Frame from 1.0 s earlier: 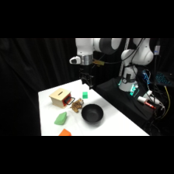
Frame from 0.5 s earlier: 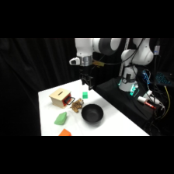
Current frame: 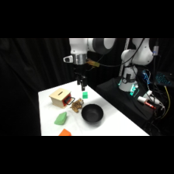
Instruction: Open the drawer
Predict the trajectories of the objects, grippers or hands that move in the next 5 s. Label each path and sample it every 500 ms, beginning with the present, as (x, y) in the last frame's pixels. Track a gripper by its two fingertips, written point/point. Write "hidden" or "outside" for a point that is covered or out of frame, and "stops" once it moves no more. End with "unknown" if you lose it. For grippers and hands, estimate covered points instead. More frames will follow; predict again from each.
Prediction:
gripper: (79, 84)/(83, 90) (74, 85)/(74, 91) (73, 86)/(70, 92) (72, 89)/(67, 94) (72, 92)/(66, 97) (71, 94)/(65, 100) (71, 97)/(65, 103) (70, 98)/(63, 104) (70, 100)/(64, 106) (70, 101)/(65, 107) (71, 102)/(65, 108)

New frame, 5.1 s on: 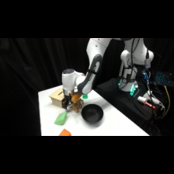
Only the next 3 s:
red-fronted wooden drawer: (63, 99) (66, 100) (69, 101) (72, 102) stops
plush tiger toy: (77, 105) (79, 106) (81, 107) (82, 107) stops
gripper: (71, 102)/(66, 109) (74, 104)/(69, 110) (78, 105)/(73, 112) (81, 106)/(77, 113) (81, 104)/(77, 112) (78, 100)/(73, 107) (75, 93)/(68, 99)

